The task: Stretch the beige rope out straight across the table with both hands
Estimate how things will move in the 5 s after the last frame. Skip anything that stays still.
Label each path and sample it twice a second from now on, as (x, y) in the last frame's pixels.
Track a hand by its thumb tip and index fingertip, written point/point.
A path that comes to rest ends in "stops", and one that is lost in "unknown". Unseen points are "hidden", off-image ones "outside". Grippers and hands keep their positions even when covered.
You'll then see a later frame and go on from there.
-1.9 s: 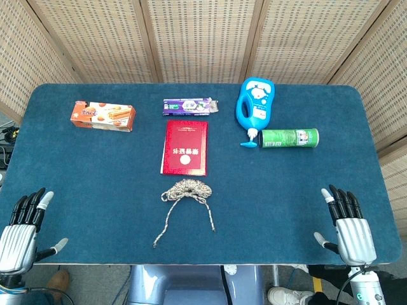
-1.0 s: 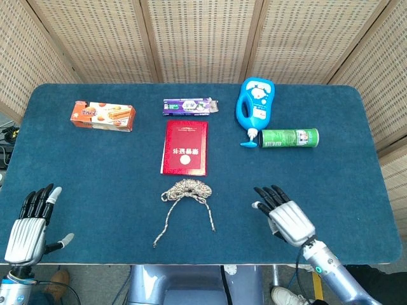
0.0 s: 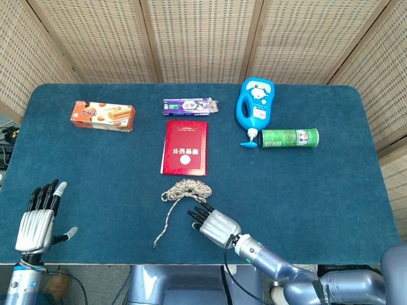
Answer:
left robot hand: (76, 228)/(65, 182) (76, 229)/(64, 183) (78, 229)/(67, 184) (77, 230)/(67, 184) (77, 230)/(67, 184) (78, 230)/(68, 185) (78, 231)/(69, 185) (78, 231)/(69, 185) (78, 231)/(69, 185) (80, 230)/(73, 185) (109, 225)/(116, 194)
right robot hand: (201, 229)/(193, 226) (208, 229)/(203, 225) (225, 218)/(220, 213) (230, 211)/(224, 204) (234, 215)/(227, 200) (230, 214)/(225, 201) (227, 213)/(224, 203) (227, 213)/(225, 204) (227, 212)/(225, 206) stops

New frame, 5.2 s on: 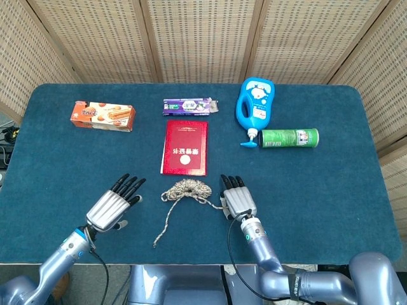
left robot hand: (126, 222)/(141, 199) (136, 237)/(154, 220) (148, 242)/(163, 228) (159, 242)/(170, 231) (163, 241)/(174, 232) (167, 243)/(176, 234) (169, 242)/(176, 238) (165, 238)/(170, 233) (127, 209)/(130, 204) (89, 192)/(91, 185) (73, 188)/(75, 183)
right robot hand: (225, 210)/(223, 205) (225, 210)/(223, 205) (226, 209)/(225, 204) (225, 210)/(224, 205) (225, 210)/(224, 205) (225, 210)/(225, 205) (226, 210)/(225, 205) (226, 210)/(225, 205) (233, 198)/(232, 193) (256, 186)/(255, 180) (269, 182)/(268, 176)

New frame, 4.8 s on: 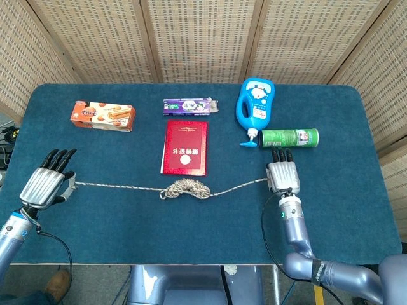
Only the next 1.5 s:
left robot hand: (72, 188)/(74, 182) (74, 189)/(76, 183) (76, 196)/(74, 165) (71, 212)/(61, 164)
right robot hand: (269, 182)/(268, 176) (269, 182)/(268, 177) (267, 184)/(264, 156) (284, 196)/(282, 156)

